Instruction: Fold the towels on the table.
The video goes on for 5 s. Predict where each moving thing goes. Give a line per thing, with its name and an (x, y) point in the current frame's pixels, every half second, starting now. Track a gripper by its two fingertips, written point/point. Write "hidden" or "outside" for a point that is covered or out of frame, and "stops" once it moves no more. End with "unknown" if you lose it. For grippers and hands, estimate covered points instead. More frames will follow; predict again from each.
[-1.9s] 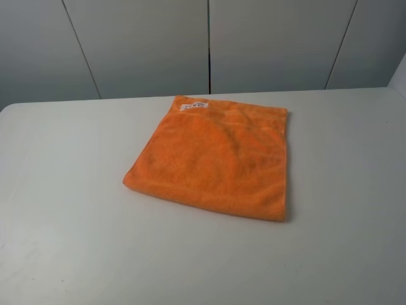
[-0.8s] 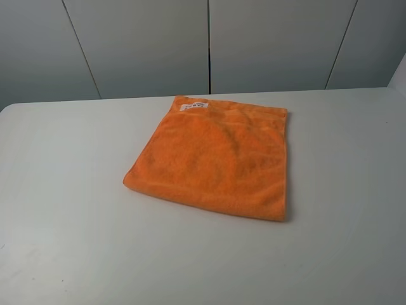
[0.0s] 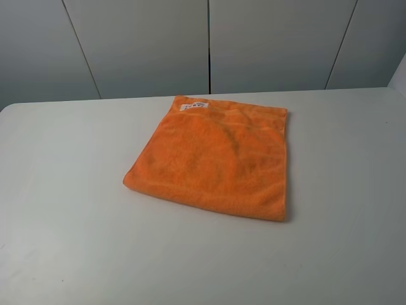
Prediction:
left gripper: outside outside outside outside outside (67, 152)/(61, 110) (88, 184)/(88, 147) (91, 196)/(96, 160) (99, 189)/(106, 157) (113, 192)/(120, 160) (122, 197)/(129, 165)
right gripper: outside outside outside outside outside (346, 146)/(343, 133) (301, 149)/(296, 138) (282, 188)/(290, 144) (282, 219)/(284, 172) (277, 222)/(279, 174) (272, 223)/(275, 177)

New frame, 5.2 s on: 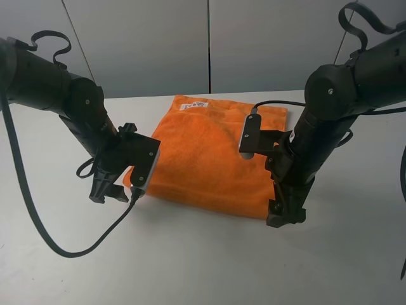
orange towel: (214, 159) (214, 159) (214, 159) (214, 159) (215, 160) (215, 162) (216, 164) (212, 165) (205, 166) (198, 166) (199, 160)
left gripper: (126, 200)/(133, 168) (128, 202)/(134, 169) (128, 204)/(134, 172) (128, 206)/(135, 175) (129, 204)/(135, 179) (131, 200)/(135, 184) (132, 197)/(135, 188) (126, 196)/(128, 191) (114, 198)/(116, 192) (102, 199)/(104, 194) (109, 174)/(111, 169)
right gripper: (269, 224)/(273, 178) (270, 231)/(271, 184) (269, 233)/(270, 187) (267, 235)/(269, 190) (268, 232)/(269, 195) (269, 226)/(270, 202) (270, 220)/(270, 208) (271, 207)/(271, 200) (271, 189)/(271, 182) (272, 171)/(272, 164) (272, 148)/(272, 142)

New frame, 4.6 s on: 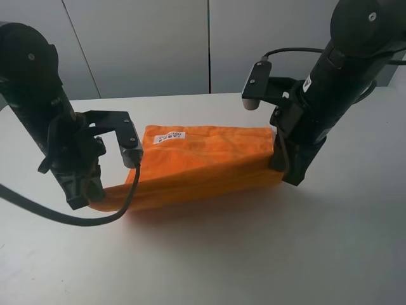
orange towel: (197, 166) (199, 159) (202, 152) (202, 148) (203, 143) stops
left gripper: (100, 200)/(101, 194) (112, 168)/(114, 162) (122, 139)/(124, 134) (125, 129)/(127, 124) (130, 123)/(131, 118) (135, 119)/(137, 115) (142, 125)/(144, 121) (144, 127)/(147, 123) (139, 128)/(146, 125) (122, 129)/(140, 131) (105, 129)/(135, 137)
right gripper: (272, 167)/(272, 161) (272, 143)/(272, 137) (272, 123)/(271, 117) (267, 121)/(266, 116) (266, 117)/(265, 112) (264, 118)/(264, 113) (262, 127)/(262, 122) (262, 131)/(261, 126) (263, 133)/(262, 128) (270, 133)/(264, 129) (277, 133)/(267, 131)

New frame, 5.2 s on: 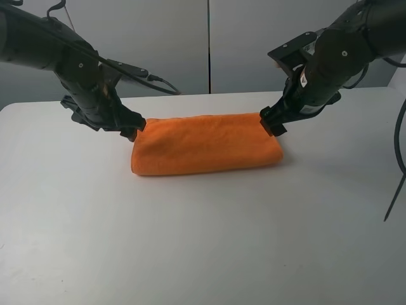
orange towel: (206, 144) (206, 144) (206, 144) (206, 144) (206, 144) (206, 144) (206, 144) (205, 144) (203, 145) (200, 147) (190, 148)
left gripper: (97, 130)/(133, 140) (101, 138)/(136, 144) (106, 146)/(139, 148) (108, 153)/(140, 154) (108, 155)/(140, 156) (108, 155)/(140, 156) (108, 155)/(140, 156) (108, 155)/(140, 157) (107, 156)/(139, 157) (105, 157)/(137, 159) (103, 157)/(135, 161)
right gripper: (280, 133)/(268, 132) (282, 127)/(258, 127) (284, 122)/(248, 123) (289, 128)/(255, 121) (290, 133)/(258, 121) (283, 134)/(250, 123) (277, 136)/(244, 127) (267, 137)/(236, 131) (253, 137)/(235, 135) (243, 139)/(234, 140) (225, 134)/(217, 134)

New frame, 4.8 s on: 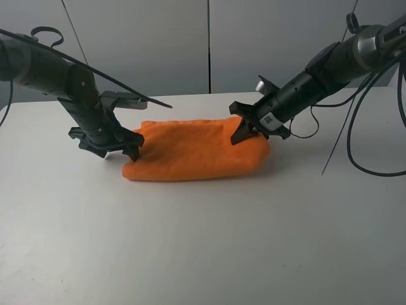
orange towel: (197, 149) (182, 146) (169, 144) (162, 149) (161, 151) (160, 151) (160, 150) (159, 148) stops
left gripper: (103, 157)/(135, 160) (103, 157)/(134, 161) (102, 157)/(134, 162) (102, 157)/(134, 162) (99, 151)/(131, 157) (67, 117)/(105, 121) (20, 73)/(66, 72) (0, 43)/(43, 40) (0, 33)/(37, 29) (0, 32)/(37, 27) (0, 29)/(37, 24)
right gripper: (242, 142)/(233, 143) (208, 127)/(200, 125) (179, 119)/(171, 116) (165, 130)/(158, 127) (166, 139)/(159, 136) (167, 139)/(159, 136) (168, 140)/(146, 125) (154, 139)/(118, 113) (143, 130)/(105, 111) (166, 122)/(126, 115) (200, 124)/(164, 125)

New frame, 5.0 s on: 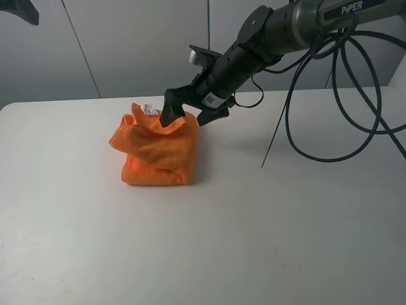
right gripper: (200, 124)/(164, 125) (192, 125)/(155, 121) (180, 123)/(144, 114) (160, 118)/(123, 105) (132, 114)/(92, 102) (129, 113)/(87, 104) (126, 112)/(83, 105) (202, 89)/(161, 87) (340, 60)/(292, 58) outside outside

